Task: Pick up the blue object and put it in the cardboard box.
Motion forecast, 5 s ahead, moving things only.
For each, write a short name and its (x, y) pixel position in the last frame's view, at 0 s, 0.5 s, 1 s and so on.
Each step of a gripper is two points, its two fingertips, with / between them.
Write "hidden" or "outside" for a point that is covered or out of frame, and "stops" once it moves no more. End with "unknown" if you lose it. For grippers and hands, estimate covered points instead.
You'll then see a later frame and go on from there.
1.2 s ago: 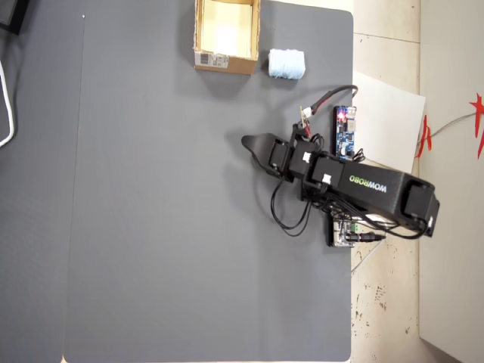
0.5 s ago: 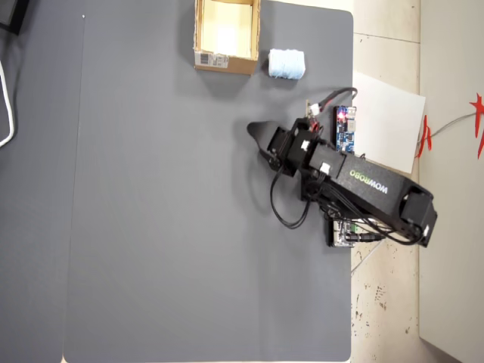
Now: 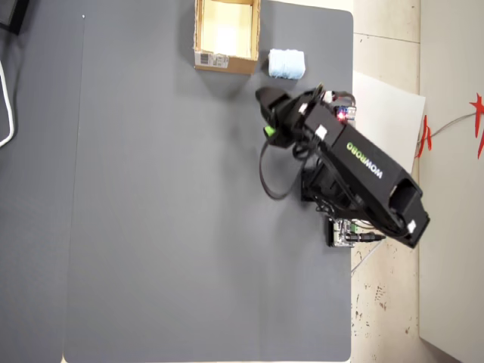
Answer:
light blue yarn spool: (287, 64) (287, 64) (287, 64) (287, 60) (287, 50) (287, 40) (275, 25) (246, 32) (235, 23) (236, 36) (236, 36)
black robot gripper: (256, 92)/(260, 98) (269, 60)/(276, 82) (277, 48)/(285, 77) (280, 42)/(288, 72) (278, 33)/(286, 60) (276, 24)/(285, 48) (262, 9)/(271, 31) (231, 21)/(240, 36) (218, 9)/(229, 29) (205, 42)/(220, 57) (214, 117)/(222, 123)

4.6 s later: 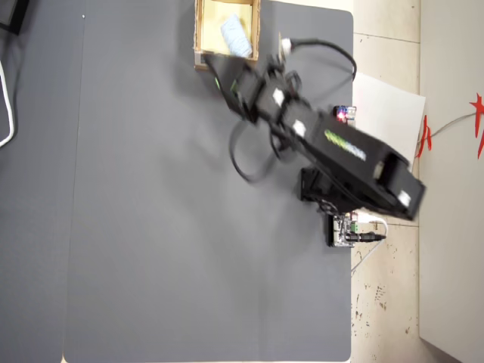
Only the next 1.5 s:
black robot gripper: (203, 54)/(216, 67) (217, 133)/(223, 137) (232, 162)/(236, 163) (236, 167)/(239, 168)

